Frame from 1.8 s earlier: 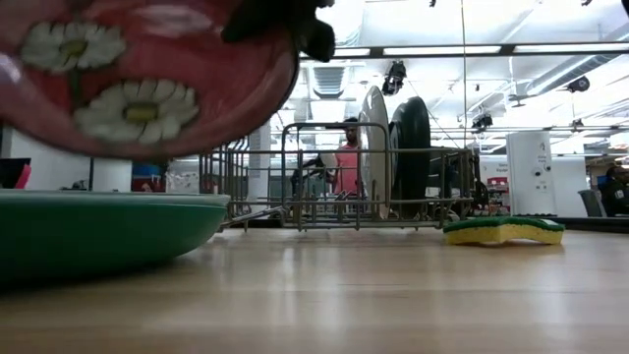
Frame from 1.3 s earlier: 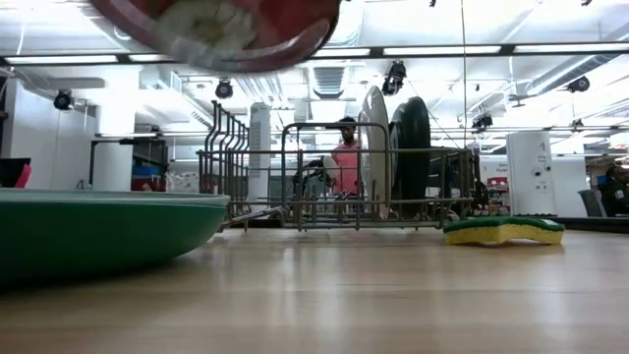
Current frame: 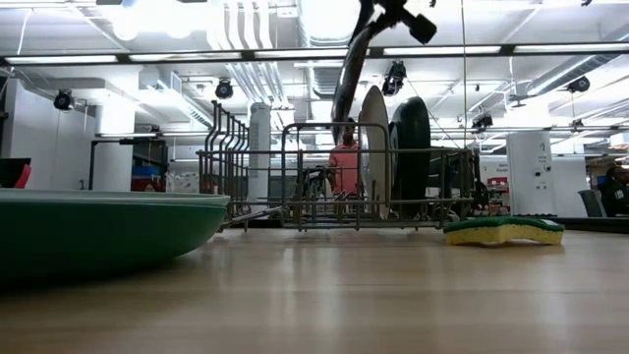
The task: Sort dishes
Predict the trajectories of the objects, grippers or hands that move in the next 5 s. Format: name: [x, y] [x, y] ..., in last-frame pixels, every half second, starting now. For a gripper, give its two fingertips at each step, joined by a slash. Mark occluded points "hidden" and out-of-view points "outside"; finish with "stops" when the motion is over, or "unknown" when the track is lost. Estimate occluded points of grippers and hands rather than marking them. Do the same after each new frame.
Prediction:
red floral plate: [349, 85] [359, 103] [358, 124] [357, 143] [354, 147] [345, 138] [334, 132] [329, 139] [325, 148] [323, 143] [319, 135]
robot's right gripper: [354, 46]/[353, 45] [356, 63]/[355, 62] [348, 86]/[346, 85] [343, 108]/[341, 108] [339, 116]/[338, 116] [339, 97]/[338, 96] [328, 89]/[327, 88] [326, 103]/[326, 102] [323, 113]/[322, 112] [326, 106]/[325, 106] [319, 95]/[318, 95]

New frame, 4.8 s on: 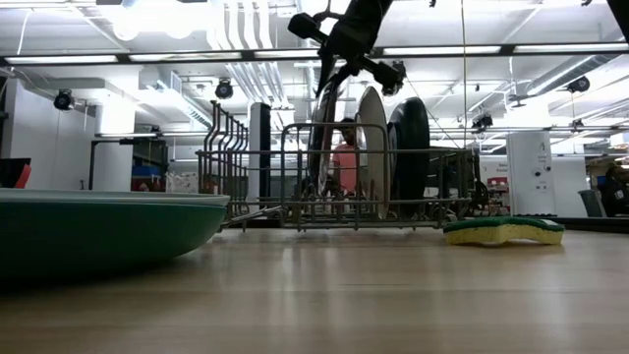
red floral plate: [322, 140] [314, 128] [310, 137] [310, 142] [310, 148] [307, 153] [307, 153] [308, 153] [313, 154] [319, 155] [322, 155]
robot's right gripper: [321, 96]/[320, 96] [316, 84]/[315, 84] [311, 91]/[310, 91] [310, 101]/[309, 101] [309, 106]/[308, 105] [313, 110]/[305, 105] [319, 107]/[311, 103] [325, 96]/[318, 91] [327, 95]/[321, 90] [329, 94]/[323, 91] [346, 61]/[345, 60]

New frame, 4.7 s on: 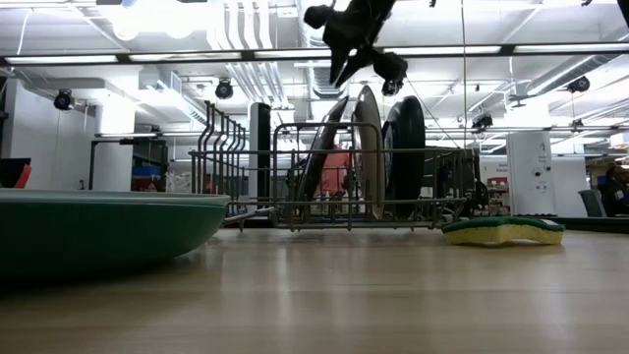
pale blue plate: [49, 214] [49, 214] [49, 214] [49, 214] [49, 214] [49, 214] [54, 213] [76, 206] [81, 205] [86, 204] [92, 196]
robot's left gripper: outside outside outside outside outside outside outside outside outside [12, 233]/outside [30, 232]/[15, 243]
robot's right gripper: [336, 87]/[332, 84] [358, 48]/[358, 48] [383, 69]/[383, 69] [412, 53]/[412, 53] [417, 45]/[417, 45] [342, 108]/[344, 112] [253, 148]/[276, 163] [246, 166]/[279, 183] [234, 160]/[266, 178] [228, 159]/[259, 180] [206, 195]/[234, 212]

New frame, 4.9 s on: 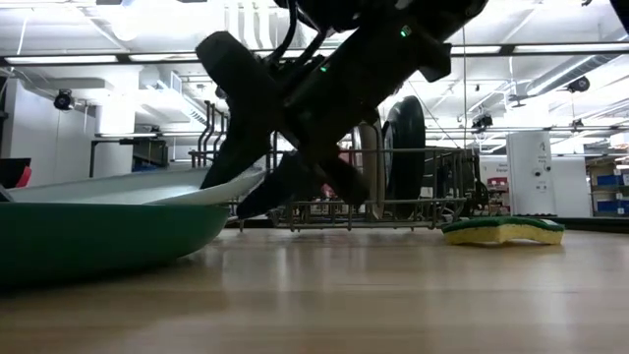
pale blue plate: [90, 203] [100, 168] [124, 132] [201, 91] [278, 51] [326, 39] [331, 71] [340, 106] [337, 127] [333, 137] [332, 140]
robot's left gripper: [29, 233]/[14, 243] [29, 219]/[13, 229] outside outside outside outside outside outside outside stops
robot's right gripper: [203, 192]/[235, 212] [217, 173]/[219, 175] [228, 95]/[228, 95] [295, 8]/[295, 8] outside [367, 18]/[367, 18] [372, 46]/[372, 46] [376, 77]/[376, 77] [373, 96]/[373, 96] [368, 109]/[368, 109] [365, 108]/[365, 108]

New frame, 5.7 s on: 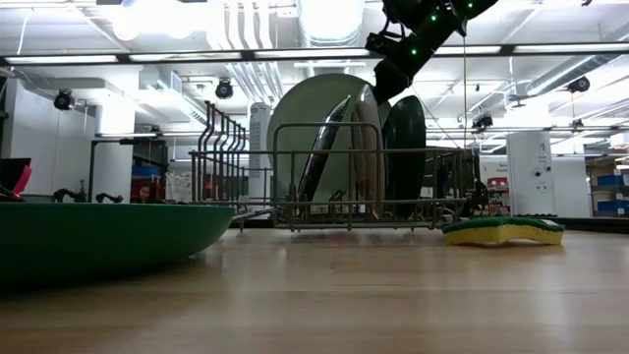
pale blue plate: [332, 140] [333, 138] [335, 137] [335, 137] [335, 137] [335, 137] [333, 138] [314, 143] [304, 144] stops
robot's right gripper: [365, 109]/[366, 108] [367, 109]/[370, 106] [375, 109]/[378, 106] [377, 109]/[381, 104] [384, 107]/[387, 103] [391, 110]/[393, 106] [395, 112]/[396, 107] [384, 104]/[385, 99] [384, 104]/[386, 99] [353, 55]/[354, 56] [335, 96]/[338, 93]

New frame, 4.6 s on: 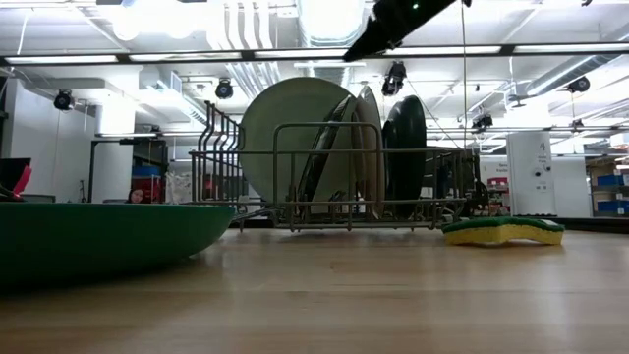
pale blue plate: [304, 144] [304, 144] [306, 132] [315, 126] [319, 141] [318, 150] [318, 167] [318, 167] [319, 166] [320, 160] [325, 137]
dark green plate: [404, 157] [404, 157] [406, 156] [407, 156] [408, 156] [408, 156] [408, 156] [408, 156] [408, 156] [409, 156] [422, 162]
robot's right gripper: [345, 57]/[346, 58] [335, 101]/[338, 98] [336, 86]/[336, 85] [347, 70]/[347, 70] [342, 95]/[342, 95] [343, 97]/[344, 94] [355, 79]/[358, 75] [357, 92]/[362, 91] [359, 121]/[365, 127] [352, 138]/[355, 143] [357, 97]/[357, 97]

